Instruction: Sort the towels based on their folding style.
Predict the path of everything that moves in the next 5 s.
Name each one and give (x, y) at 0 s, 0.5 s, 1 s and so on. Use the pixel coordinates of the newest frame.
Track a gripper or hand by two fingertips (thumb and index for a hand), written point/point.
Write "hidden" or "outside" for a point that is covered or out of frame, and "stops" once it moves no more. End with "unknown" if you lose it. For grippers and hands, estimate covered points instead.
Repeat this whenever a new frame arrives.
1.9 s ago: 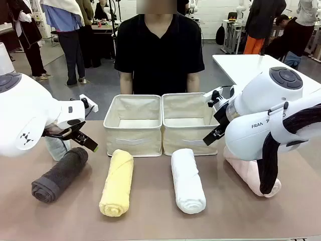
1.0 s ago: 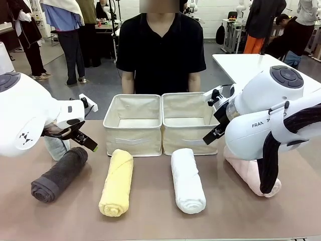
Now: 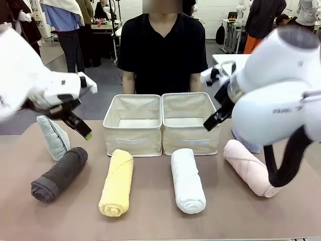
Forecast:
hand on the right: outside outside outside outside outside outside outside outside outside (219, 102)/(233, 112) (229, 151)/(256, 152)
robot's left gripper: (92, 139)/(76, 126) (61, 95)/(43, 78) (57, 79)/(37, 62) (49, 84)/(42, 70) (1, 51)/(28, 46) outside outside outside outside stops
robot's right gripper: (226, 117)/(207, 130) (258, 56)/(229, 75) (265, 44)/(233, 62) (260, 55)/(237, 65) (301, 25)/outside outside outside outside stops

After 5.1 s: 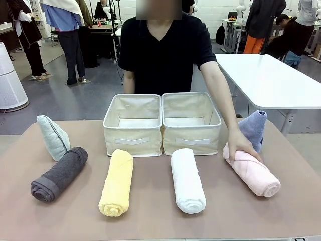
pink rolled towel: (251, 169) (251, 133) (209, 75) (184, 103) (186, 114) stops
hand on the right: (232, 164)/(261, 162) (232, 125)/(250, 124) (196, 71)/(198, 84) (180, 98)/(177, 110) (178, 113)/(179, 123) (169, 113)/(174, 125) (174, 115)/(180, 123) (172, 103)/(177, 113) outside outside outside
robot's left gripper: outside outside outside (33, 104)/(12, 98) (58, 115)/(34, 115) (61, 113)/(36, 115) (61, 115)/(37, 116) (60, 122)/(33, 124) (60, 128)/(37, 130) (58, 130)/(43, 132) (52, 131)/(47, 131)

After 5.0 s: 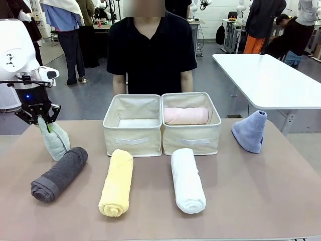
yellow rolled towel: (117, 183) (117, 183) (117, 183) (117, 183) (109, 181) (110, 169) (142, 146) (174, 123) (187, 118) (187, 121) (187, 122)
mint triangle-folded towel: (55, 139) (39, 124) (4, 108) (5, 104) (23, 101) (35, 108) (23, 117) (10, 126) (23, 118) (69, 92) (87, 86)
hand on the right: outside outside (165, 61)/(164, 64) (121, 125)/(126, 130) (104, 163)/(122, 186) (109, 151)/(123, 178) (139, 134)/(147, 155) (170, 118)/(171, 133) (178, 114)/(178, 125) (169, 114)/(174, 126) (186, 119)/(189, 128)
robot's left gripper: (52, 131)/(47, 131) (34, 113)/(28, 113) outside outside (4, 84)/outside (32, 89)/(29, 88) outside outside outside (44, 70)/(42, 68) (73, 71)/(72, 69)

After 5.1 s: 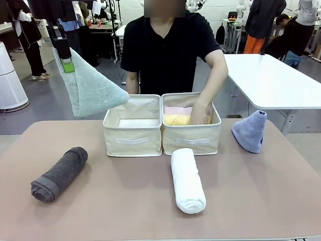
mint triangle-folded towel: (90, 86) (91, 89) (103, 95) (116, 100) (128, 105) (128, 113) (128, 120) (127, 126) (125, 127) stops
robot's left gripper: (73, 72)/(72, 69) (75, 74)/(74, 72) (94, 75)/(95, 73) (109, 77)/(110, 75) (115, 89)/(116, 87) (116, 99)/(117, 98) (119, 114)/(120, 112) (118, 119)/(119, 118) (117, 121)/(119, 117) (115, 121)/(120, 112) (108, 107)/(113, 96)

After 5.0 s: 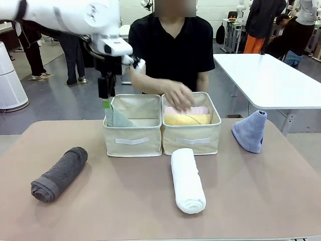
white rolled towel: (188, 181) (188, 181) (188, 173) (189, 152) (189, 132) (189, 121) (189, 127) (188, 131) stops
hand on the left: (194, 104)/(190, 111) (199, 165)/(181, 181) (192, 158)/(170, 184) (192, 142)/(180, 161) (192, 126)/(190, 138) (192, 115)/(194, 123) (193, 111)/(190, 119) (188, 106)/(181, 113) (162, 95)/(157, 101) (135, 85)/(133, 89) (125, 80)/(124, 84)
robot's left gripper: (108, 107)/(113, 96) (22, 85)/(32, 75) outside/(1, 83) outside/(4, 81) outside/(3, 81) outside outside outside stops
robot's right gripper: outside outside outside outside outside outside outside outside outside/(318, 58) (302, 89)/(280, 95) (299, 91)/(278, 96)

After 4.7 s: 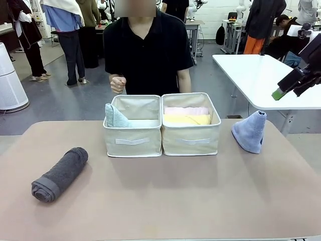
dark gray rolled towel: (60, 175) (60, 175) (60, 175) (60, 175) (60, 175) (60, 175) (51, 149) (68, 79) (135, 64) (184, 92) (192, 112)
blue triangle-folded towel: (250, 132) (250, 132) (250, 132) (250, 132) (250, 132) (250, 132) (250, 132) (250, 133) (262, 111) (289, 100) (312, 98)
hand on the left: (125, 80)/(123, 84) (125, 80)/(124, 84) (138, 78)/(137, 82) (133, 75)/(131, 80) (88, 120)/(77, 124) (75, 166)/(51, 164) (65, 148)/(43, 141) (84, 76)/(63, 85) (134, 57)/(132, 64) (189, 86)/(194, 95) (198, 107)/(204, 118)
robot's right gripper: (297, 94)/(277, 98) (299, 92)/(278, 97) (285, 108)/(263, 110) (280, 112)/(257, 112) (273, 123)/(251, 122) (266, 129)/(253, 129) (264, 129)/(253, 129) (260, 129)/(256, 130) (272, 111)/(267, 111) (303, 91)/(297, 91) outside

